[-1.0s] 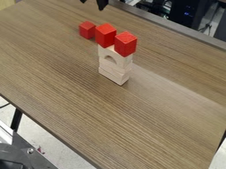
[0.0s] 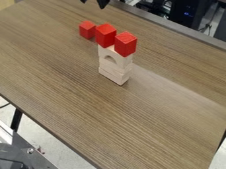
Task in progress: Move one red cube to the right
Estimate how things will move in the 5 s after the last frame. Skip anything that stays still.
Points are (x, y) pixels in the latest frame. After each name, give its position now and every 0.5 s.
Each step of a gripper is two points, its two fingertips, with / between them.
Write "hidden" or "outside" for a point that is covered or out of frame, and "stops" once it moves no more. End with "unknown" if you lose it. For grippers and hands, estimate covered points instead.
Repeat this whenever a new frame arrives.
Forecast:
red cube: (106, 35) (106, 35) (106, 35) (106, 35) (106, 35) (106, 35) (105, 35) (105, 34) (103, 32) (101, 29) (99, 29)
black gripper: (84, 2)/(103, 8) (84, 4)/(102, 12) (85, 5)/(102, 16) (91, 10)/(107, 22) (95, 12)/(111, 25) (96, 18)/(111, 31) (94, 22)/(109, 35) (96, 24)/(109, 36) (95, 24)/(107, 34) (92, 23)/(105, 32) (90, 23)/(103, 31)

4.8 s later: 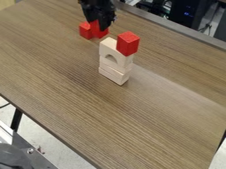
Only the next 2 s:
red cube: (99, 28) (98, 31) (96, 34) (95, 36) (94, 37)
black gripper: (90, 22)/(103, 30) (89, 24)/(102, 33) (87, 27)/(101, 36) (86, 28)/(101, 37) (83, 28)/(102, 37)

